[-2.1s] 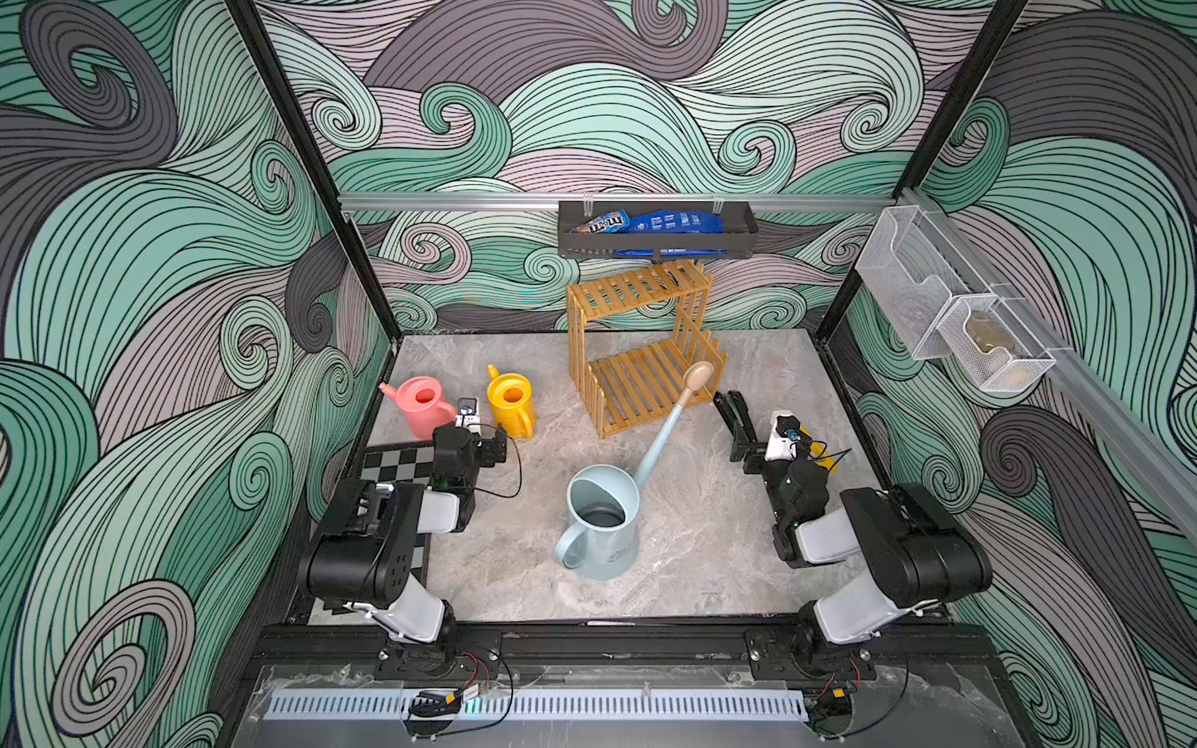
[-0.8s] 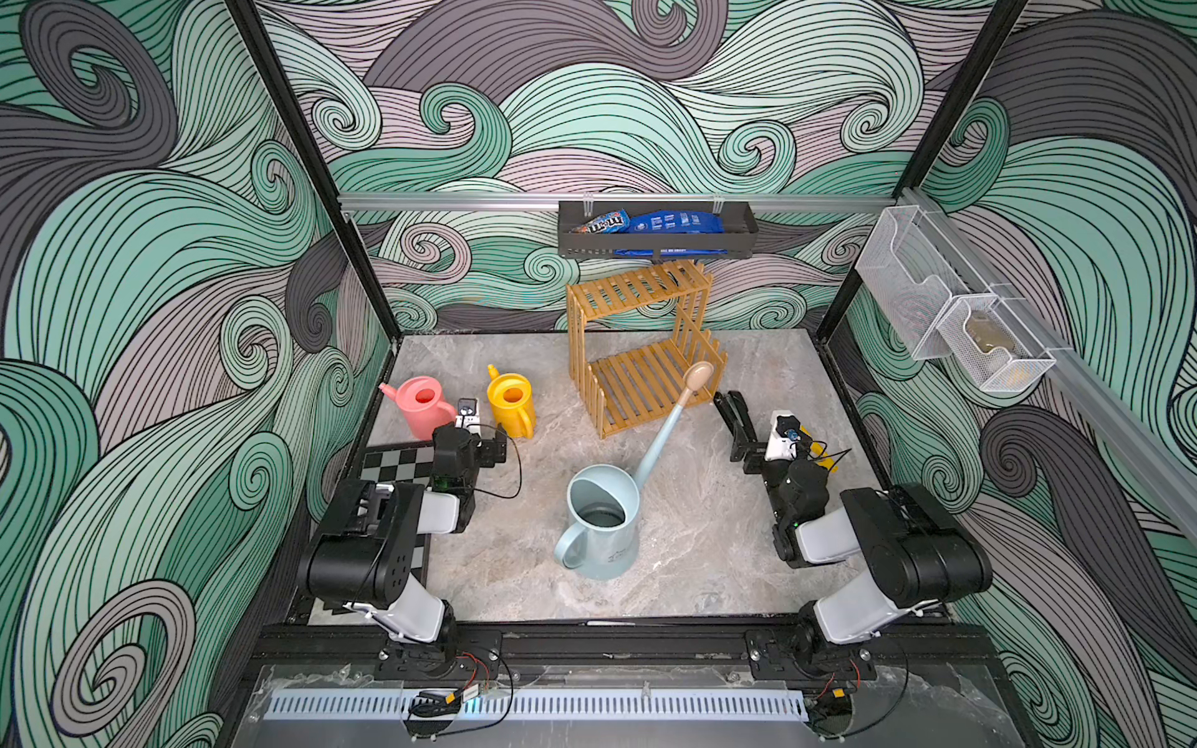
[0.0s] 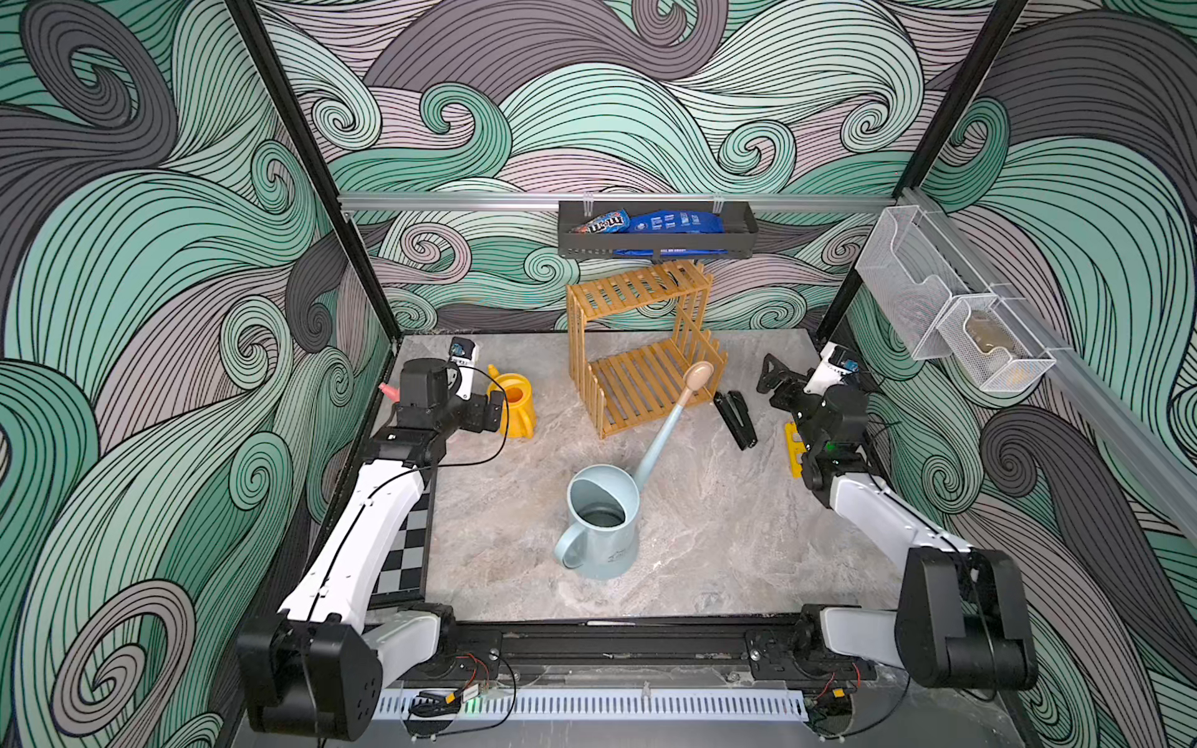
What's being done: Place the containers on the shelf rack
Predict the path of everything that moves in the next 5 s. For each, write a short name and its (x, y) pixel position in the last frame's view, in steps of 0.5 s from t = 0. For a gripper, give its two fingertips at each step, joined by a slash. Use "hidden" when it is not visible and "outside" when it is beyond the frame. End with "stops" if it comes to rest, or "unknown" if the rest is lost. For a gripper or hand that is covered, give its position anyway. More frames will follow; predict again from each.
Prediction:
robot's left gripper: (454, 386)/(502, 396) (450, 426)/(500, 433) (452, 427)/(501, 434) (454, 429)/(503, 436) (456, 429)/(504, 436) (459, 429)/(507, 437) (459, 428)/(507, 436) (459, 428)/(507, 436) (459, 428)/(507, 436) (481, 431)/(524, 452) (500, 461)/(526, 506)
robot's right gripper: (766, 356)/(807, 370) (729, 340)/(761, 345) (705, 331)/(729, 333) (693, 354)/(710, 354) (699, 364)/(707, 364) (705, 384)/(712, 384) (708, 396)/(714, 397) (706, 398)/(713, 399) (704, 393)/(710, 394) (703, 372)/(725, 374) (707, 405)/(736, 406)

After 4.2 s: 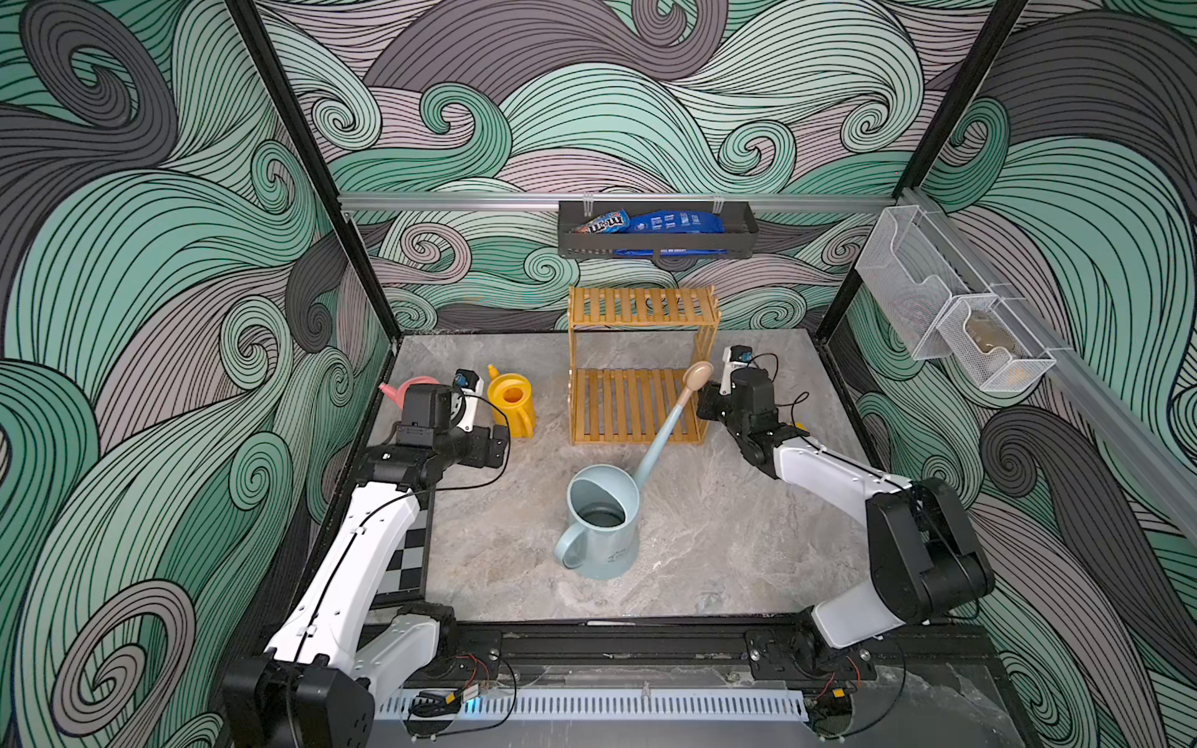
robot's left gripper: (460, 428)/(508, 437) (496, 436)/(533, 470) (502, 477)/(523, 526) (526, 493)/(539, 546) (542, 499)/(555, 551) (557, 509)/(572, 555) (547, 490)/(568, 530) (495, 454)/(536, 479) (467, 441)/(514, 458) stops
robot's right gripper: (699, 384)/(712, 386) (712, 376)/(737, 378) (691, 414)/(722, 414) (663, 439)/(694, 438) (637, 424)/(668, 424) (609, 413)/(640, 410) (650, 417)/(685, 412) (618, 496)/(659, 462) (594, 542)/(638, 498) stops

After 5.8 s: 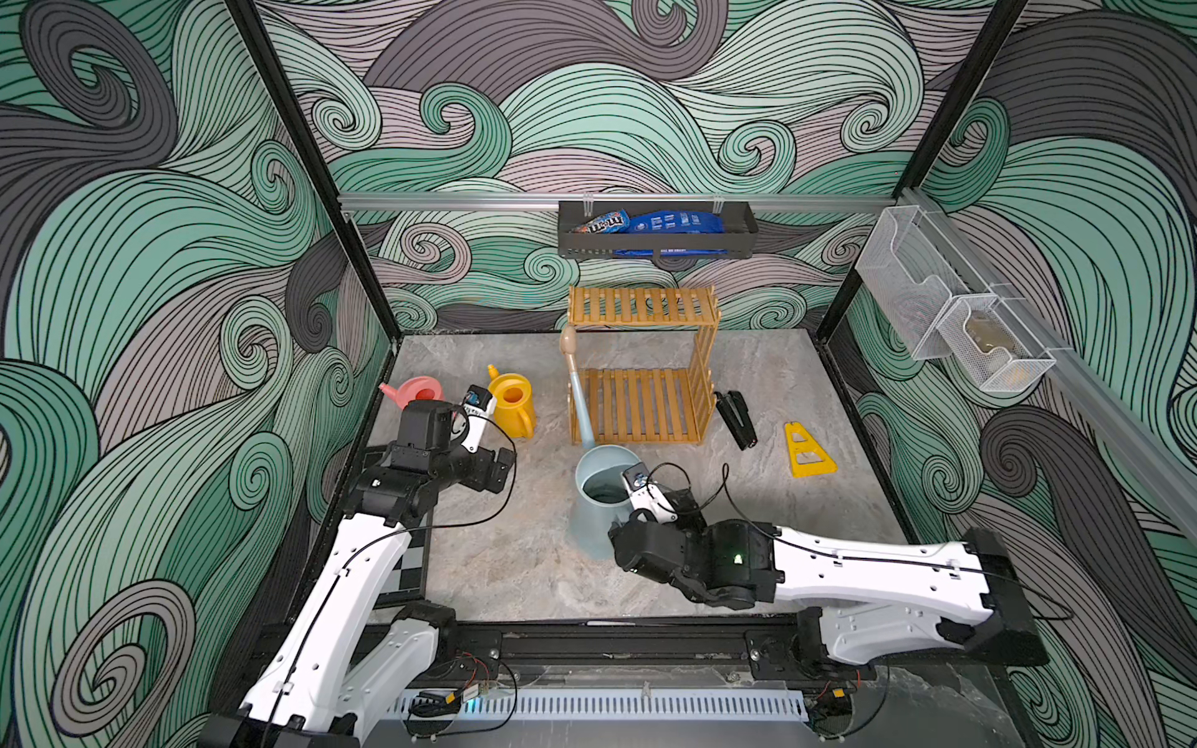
large light blue watering can: (606, 486) (608, 487) (610, 488) (612, 488) (613, 488) (624, 486) (651, 483) (674, 481) (677, 473) (670, 452) (659, 424)
robot's right gripper: (616, 524)/(664, 497) (632, 514)/(670, 497) (639, 517)/(664, 503) (653, 509)/(668, 500) (648, 525)/(669, 509) (661, 522)/(670, 514) (683, 510)/(693, 503) (714, 501)/(724, 495) (714, 485)/(725, 481) (691, 456)/(702, 453) (679, 431)/(689, 428)

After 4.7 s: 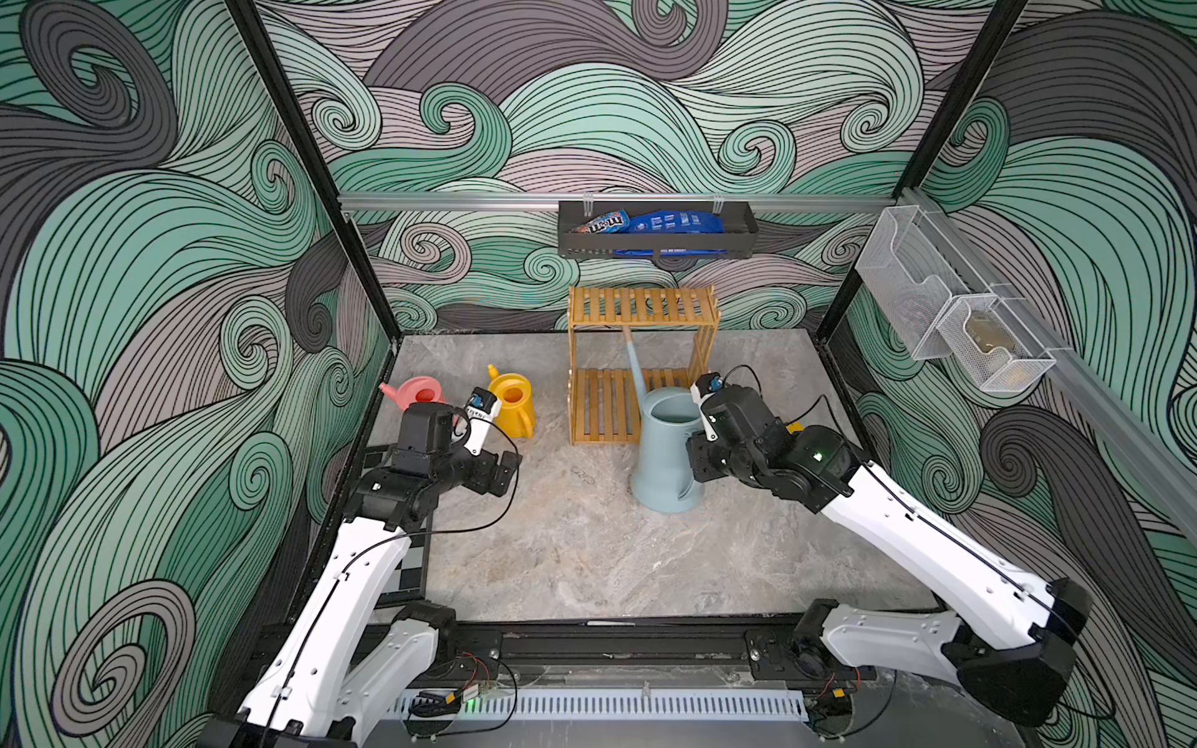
large light blue watering can: (666, 441) (654, 413) (647, 395) (645, 390) (644, 386) stops
robot's left gripper: (474, 439)/(520, 459) (476, 439)/(521, 460) (480, 439)/(524, 462) (482, 440)/(526, 463) (482, 440)/(527, 463) (483, 440)/(528, 464) (484, 440)/(528, 464) (484, 440)/(529, 465) (483, 440)/(528, 465) (478, 437)/(524, 460) (483, 408)/(529, 429)
robot's right gripper: (689, 445)/(700, 443) (670, 420)/(680, 418) (669, 400)/(680, 398) (660, 396)/(671, 395) (658, 394)/(668, 394) (649, 390)/(659, 389) (643, 390)/(653, 390) (639, 390)/(652, 389) (624, 389)/(654, 386) (645, 390)/(689, 386) (687, 420)/(738, 413)

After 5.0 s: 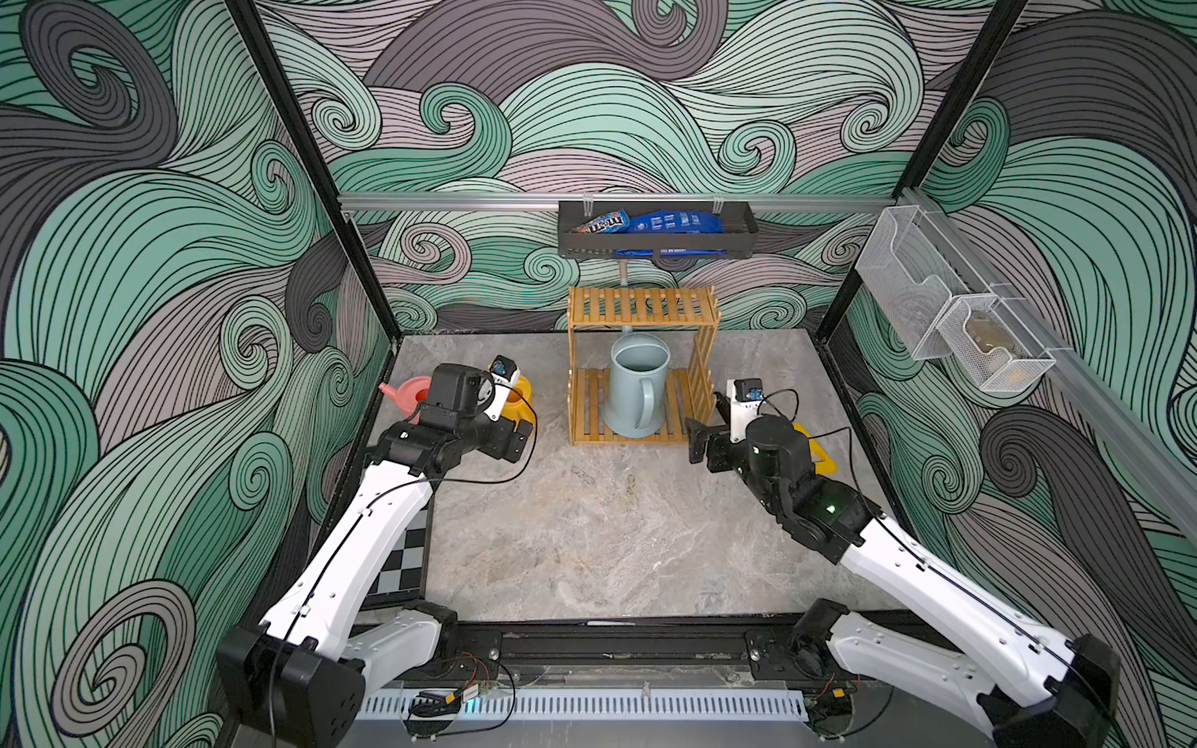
small yellow watering can: (511, 402) (511, 402) (511, 402) (512, 408) (524, 438) stops
robot's left gripper: (483, 408)/(529, 429) (491, 387)/(534, 402) (498, 368)/(534, 377) (506, 380)/(534, 385) (513, 409)/(541, 411) (503, 413)/(537, 416) (475, 414)/(512, 417) (462, 407)/(501, 409) stops
robot's right gripper: (687, 420)/(738, 413) (711, 444)/(759, 437) (710, 445)/(759, 437) (708, 447)/(755, 437) (695, 450)/(739, 435) (647, 487)/(681, 457) (588, 512)/(619, 476) (547, 505)/(577, 478) (521, 490)/(549, 470) (528, 476)/(555, 460) (533, 460)/(548, 452)

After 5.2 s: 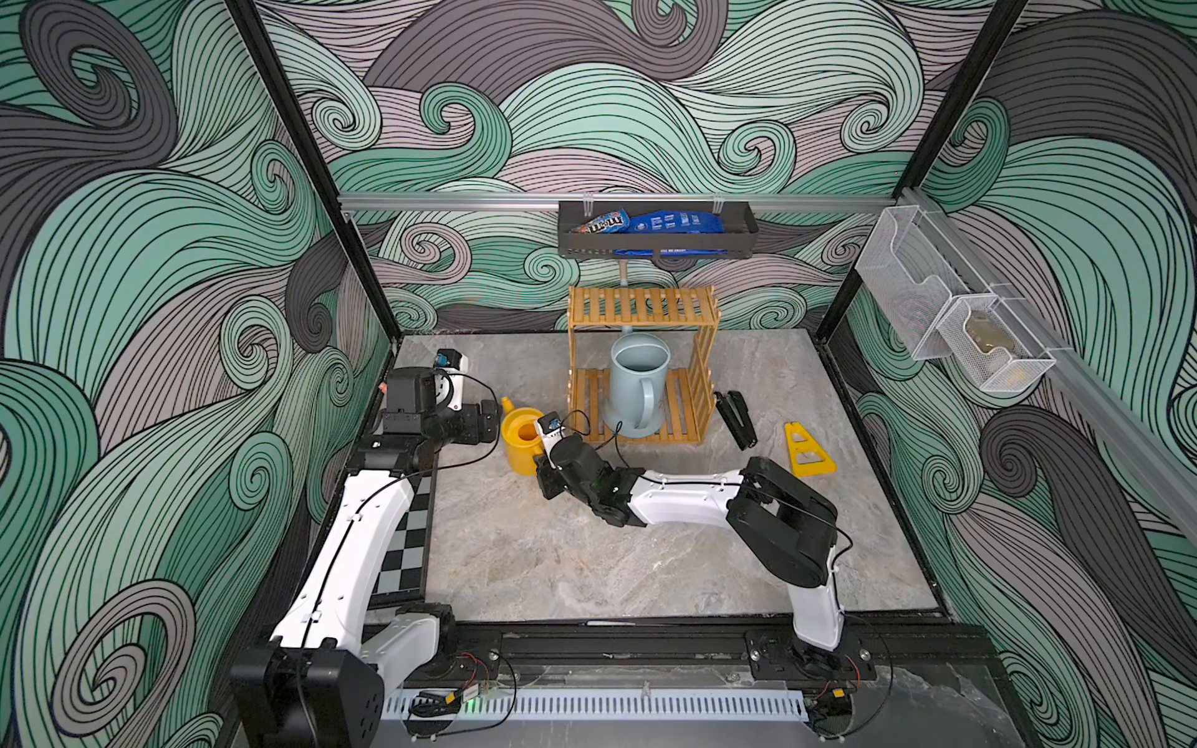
small yellow watering can: (526, 438) (535, 447) (542, 454) (582, 456) (629, 409) (677, 361) (703, 311) (694, 285) stops
robot's right gripper: (535, 457)/(545, 452) (546, 465)/(554, 460) (557, 471)/(564, 466) (600, 477)/(607, 472) (646, 455)/(654, 450) (693, 389)/(702, 386) (715, 333)/(725, 331) (704, 297)/(714, 295) (698, 296)/(708, 294) (690, 293)/(712, 290) (687, 290)/(721, 286)

